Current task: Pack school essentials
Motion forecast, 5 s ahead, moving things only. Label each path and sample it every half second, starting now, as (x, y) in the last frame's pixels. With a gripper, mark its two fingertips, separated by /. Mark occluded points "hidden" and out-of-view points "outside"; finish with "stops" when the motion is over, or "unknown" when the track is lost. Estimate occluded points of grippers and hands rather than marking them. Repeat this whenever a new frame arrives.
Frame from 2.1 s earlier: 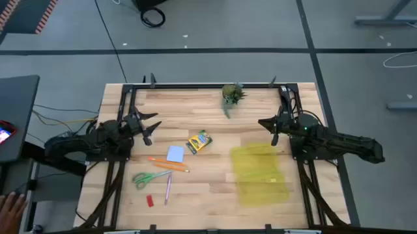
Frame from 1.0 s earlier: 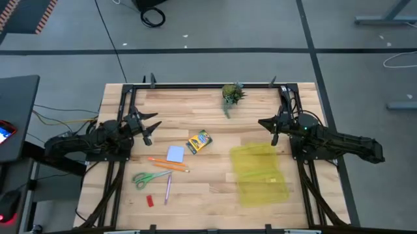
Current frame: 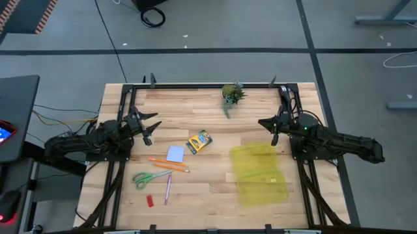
robot's left gripper: (158, 114)/(161, 122) (158, 114)/(161, 122) (158, 114)/(161, 122) (158, 114)/(161, 122) (158, 114)/(161, 122) (158, 114)/(159, 119) (160, 119)/(158, 119) (160, 133)/(158, 135) (158, 141)/(158, 145) (162, 144)/(162, 149) (152, 144)/(152, 150)
robot's right gripper: (258, 121)/(258, 120) (262, 109)/(263, 109) (264, 107)/(264, 107) (257, 102)/(257, 102) (230, 115)/(230, 115) (213, 126)/(214, 125) (201, 135)/(201, 133) (199, 140)/(200, 139) (200, 139)/(200, 138) (195, 134)/(195, 133) (180, 138)/(180, 136)

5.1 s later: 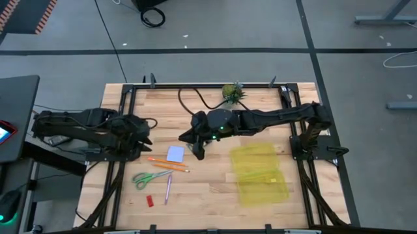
robot's left gripper: (152, 145)/(151, 151) (150, 155)/(150, 161) (151, 157)/(152, 163) (150, 162)/(150, 169) (148, 164)/(148, 169) (148, 164)/(147, 169) stops
robot's right gripper: (179, 140)/(180, 138) (189, 149)/(190, 145) (196, 153)/(197, 149) (197, 157)/(198, 152) (186, 162)/(187, 158) (175, 163)/(176, 159) (180, 165)/(180, 162) (182, 167)/(183, 163) (186, 168)/(186, 165) (187, 168)/(187, 167) (189, 165)/(189, 164)

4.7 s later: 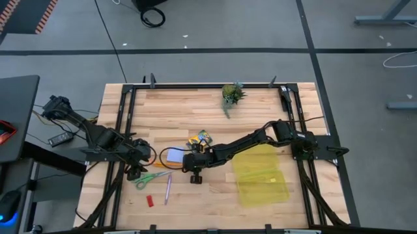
orange pencil: (169, 164) (171, 166) (171, 166) (170, 166) (175, 166) (190, 166) (210, 164) (234, 170) (248, 178) (254, 185) (259, 192)
robot's left gripper: (148, 161)/(147, 171) (148, 161)/(147, 172) (153, 158)/(153, 170) (156, 160)/(156, 171) (156, 161)/(156, 171) (156, 161)/(155, 170) (156, 161)/(156, 170) (156, 161)/(156, 170) (160, 163)/(161, 171) (163, 164)/(165, 171) (163, 165)/(166, 171)
robot's right gripper: (188, 167)/(188, 166) (188, 163)/(188, 162) (188, 163)/(188, 162) (187, 164)/(187, 163) (192, 164)/(192, 163) (208, 160)/(208, 159) (225, 158)/(225, 157) (255, 166)/(255, 165) (278, 173)/(278, 172) (285, 178)/(284, 177) (279, 183)/(278, 182)

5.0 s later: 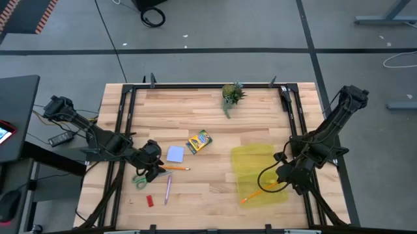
robot's left gripper: (163, 165)/(166, 171) (163, 164)/(166, 171) (162, 164)/(165, 171) (160, 166)/(162, 172) (158, 170)/(160, 176) (156, 171)/(157, 177) (159, 170)/(157, 177) (156, 159)/(155, 167) (162, 156)/(161, 164) (165, 149)/(165, 157) (165, 149)/(165, 157)
robot's right gripper: (279, 183)/(278, 182) (278, 183)/(277, 180) (279, 186)/(276, 181) (259, 177)/(257, 172) (231, 171)/(230, 166) (210, 168)/(210, 163) (198, 167)/(198, 162) (186, 168)/(186, 163) (181, 170)/(182, 163) (181, 170)/(181, 163) (178, 167)/(178, 160)

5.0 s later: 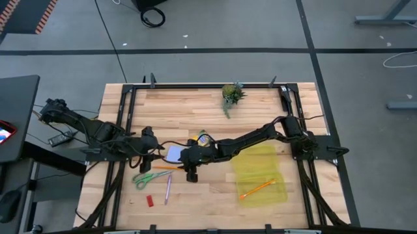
orange pencil: (171, 168) (171, 168) (171, 168) (171, 168) (172, 169) (173, 171) (172, 172) (171, 172) (173, 172) (176, 172) (182, 170)
robot's left gripper: (165, 149)/(165, 157) (165, 149)/(165, 157) (164, 149)/(165, 157) (164, 149)/(164, 157) (163, 149)/(164, 157) (163, 150)/(164, 157) (163, 150)/(164, 157) (160, 148)/(160, 156) (159, 147)/(159, 155) (155, 143)/(155, 150) (154, 137)/(155, 144)
robot's right gripper: (178, 167)/(178, 160) (183, 169)/(183, 162) (182, 172)/(182, 165) (176, 174)/(176, 168) (177, 173)/(177, 168) (178, 171)/(178, 170) (178, 171)/(178, 170) (175, 172)/(175, 171) (173, 173)/(173, 171) (177, 172)/(176, 171) (185, 170)/(185, 168)

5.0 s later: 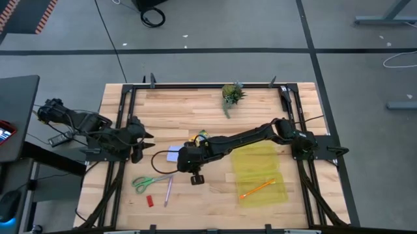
orange pencil: (182, 170) (192, 172) (227, 172) (245, 181) (260, 189) stops
robot's left gripper: (154, 137)/(155, 144) (154, 137)/(155, 144) (154, 135)/(156, 142) (154, 131)/(157, 138) (155, 131)/(158, 137) (155, 131)/(158, 137) (154, 138)/(157, 144) (148, 145)/(151, 151) (146, 152)/(148, 158) (144, 154)/(146, 160) (142, 151)/(144, 158)
robot's right gripper: (185, 170)/(185, 168) (196, 172)/(196, 171) (229, 173)/(229, 172) (261, 182)/(260, 180) (268, 186)/(267, 184) (268, 188)/(267, 186) (269, 191)/(266, 185) (254, 177)/(252, 171) (234, 163)/(233, 157) (206, 160)/(205, 154) (191, 165)/(190, 159)

